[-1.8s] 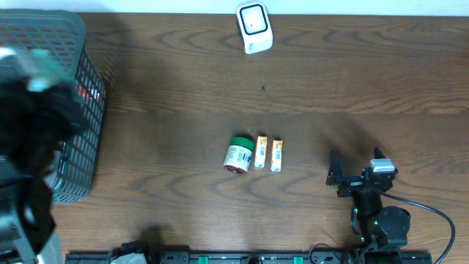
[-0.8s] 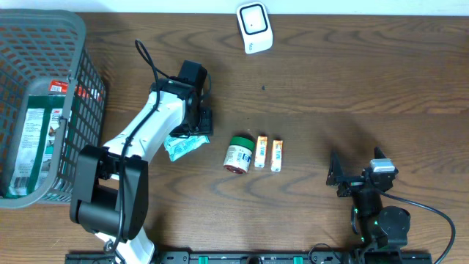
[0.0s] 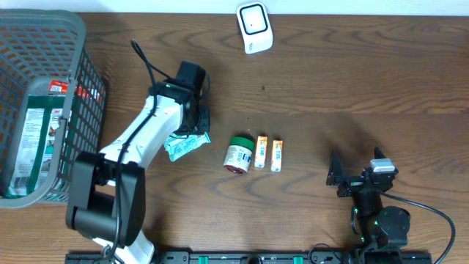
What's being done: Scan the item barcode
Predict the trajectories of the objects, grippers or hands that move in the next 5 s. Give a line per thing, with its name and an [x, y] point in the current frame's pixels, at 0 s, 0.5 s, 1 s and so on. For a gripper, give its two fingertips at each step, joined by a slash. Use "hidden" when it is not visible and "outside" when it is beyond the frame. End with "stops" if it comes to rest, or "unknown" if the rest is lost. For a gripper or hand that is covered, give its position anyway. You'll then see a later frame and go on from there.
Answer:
left gripper: [175, 131]/[202, 132] [178, 138]/[204, 139] [176, 135]/[203, 137] [176, 136]/[201, 139] [175, 139]/[200, 143] [175, 142]/[199, 146] [176, 138]/[203, 142] [186, 140]/[212, 145] [171, 129]/[200, 131] [147, 130]/[173, 126] [169, 141]/[178, 140]

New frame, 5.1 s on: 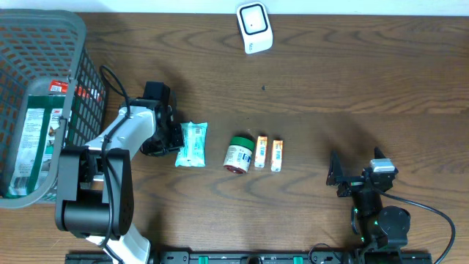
light teal wipes packet: [191, 144] [193, 144] [193, 144] [207, 141] stops
left gripper: [173, 144]/[179, 143] [174, 144]/[180, 143] [174, 144]/[180, 143] [186, 140]/[192, 140] [157, 125]/[169, 123] [50, 78]/[82, 67] [43, 85]/[69, 72] [35, 92]/[56, 78] [46, 89]/[64, 80] [56, 90]/[62, 83] [56, 89]/[59, 82]

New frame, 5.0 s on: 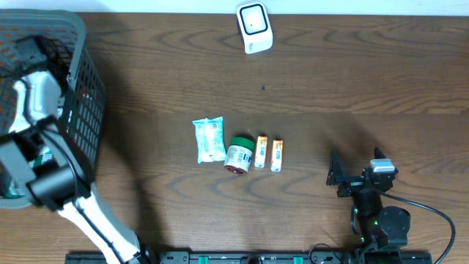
red stick sachet: [67, 88] [45, 103] [167, 125] [194, 136] [202, 142] [210, 147] stops
left gripper: [56, 89]/[59, 82] [42, 107]/[45, 99] [161, 121]/[170, 120] [190, 129]/[199, 131] [197, 133]/[207, 134] [205, 138]/[215, 138] [153, 103]/[174, 101] [84, 84]/[111, 77] [42, 99]/[69, 87] [37, 119]/[63, 109] [32, 126]/[59, 115]

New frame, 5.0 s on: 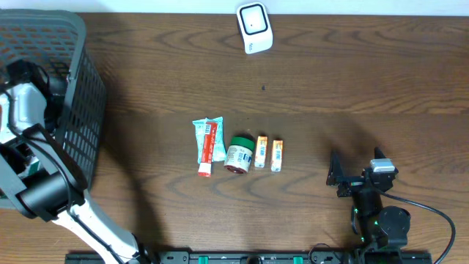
green and white 3M package: [37, 147] [37, 147] [35, 148] [57, 110] [120, 92] [165, 118] [191, 147] [188, 153] [183, 158] stops
left gripper: [32, 126]/[59, 115] [28, 136]/[53, 125] [36, 130]/[47, 125] [62, 118]/[73, 114] [125, 116]/[136, 115] [165, 125]/[176, 126] [186, 133]/[196, 134] [166, 129]/[186, 129] [139, 121]/[170, 120] [132, 135]/[160, 135] [132, 135]/[160, 135]

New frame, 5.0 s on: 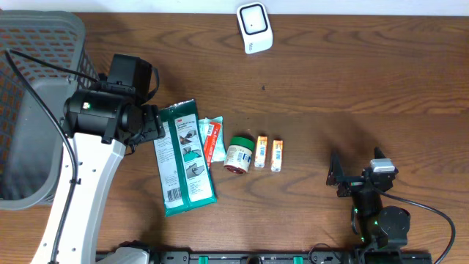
right gripper: [333, 150]/[377, 147] [333, 150]/[377, 147] [333, 150]/[377, 147] [333, 150]/[377, 147] [333, 150]/[377, 147] [333, 150]/[377, 147] [333, 150]/[376, 147] [346, 147]/[393, 143] [344, 141]/[394, 135] [290, 140]/[327, 129] [247, 140]/[275, 126]

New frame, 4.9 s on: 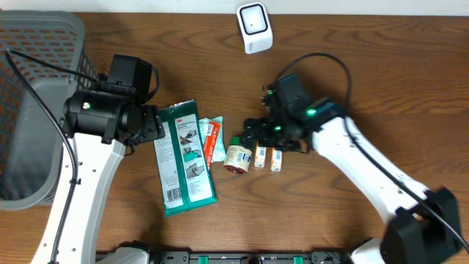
small orange and white pack: [276, 155] [276, 155] [276, 155] [276, 155] [276, 155] [276, 155] [280, 156] [288, 157] [292, 158] [292, 158] hidden
right gripper: [246, 139]/[274, 125] [252, 141]/[278, 129] [257, 143]/[281, 133] [262, 145]/[285, 137] [267, 146]/[289, 140] [272, 148]/[293, 143] [276, 150]/[297, 145] [279, 151]/[302, 148] [279, 155]/[305, 150] [281, 158]/[305, 150] [287, 157]/[305, 150]

